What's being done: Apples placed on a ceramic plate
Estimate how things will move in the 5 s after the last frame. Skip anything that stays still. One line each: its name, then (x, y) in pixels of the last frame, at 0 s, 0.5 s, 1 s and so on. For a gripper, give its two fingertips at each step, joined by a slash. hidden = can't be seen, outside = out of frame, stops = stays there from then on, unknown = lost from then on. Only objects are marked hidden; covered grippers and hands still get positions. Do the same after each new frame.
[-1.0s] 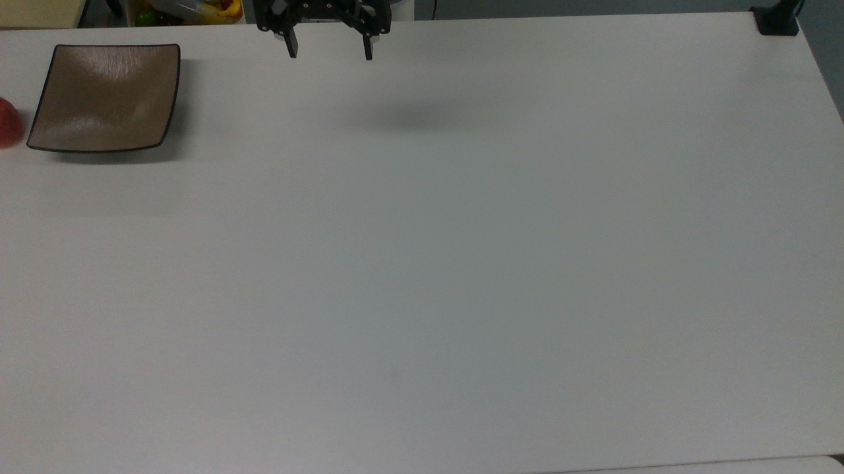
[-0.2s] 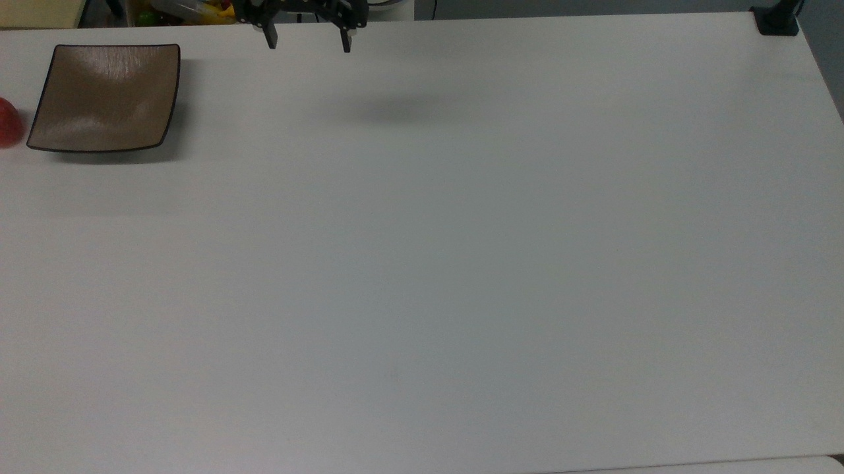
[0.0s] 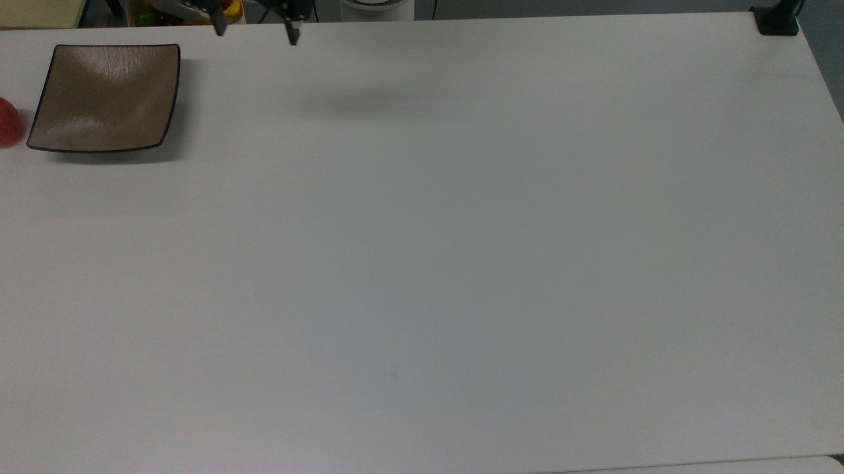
red apple: (1, 122) (1, 122) (1, 122) (1, 122) (1, 122) (1, 122) (1, 123) (0, 124) hidden (4, 97) (76, 94)
gripper: (226, 33)/(293, 42) (75, 27)/(128, 53) (2, 31)/(28, 69) outside outside outside outside outside outside outside (62, 78)/(87, 102)

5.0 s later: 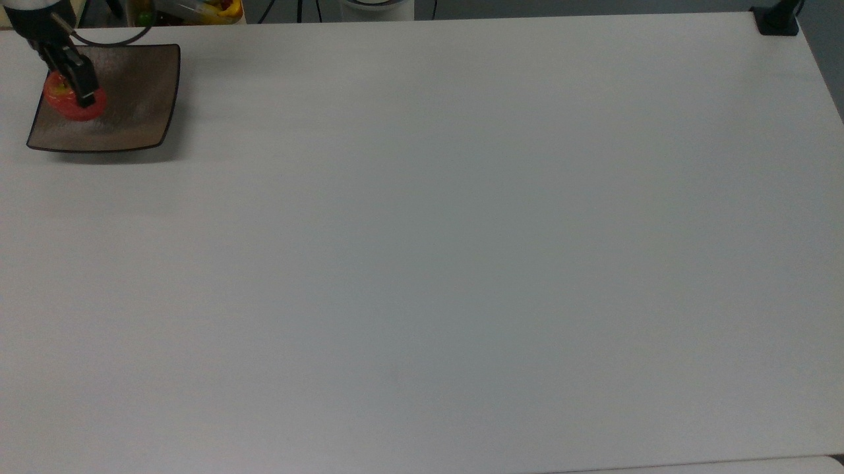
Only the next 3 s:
red apple: (75, 93) (113, 103) stops
gripper: (61, 78)/(86, 102) (85, 86)/(126, 117) (80, 85)/(122, 117) (69, 63)/(119, 95) (197, 75)/(262, 90) (309, 84)/(376, 93) (304, 80)/(370, 87)

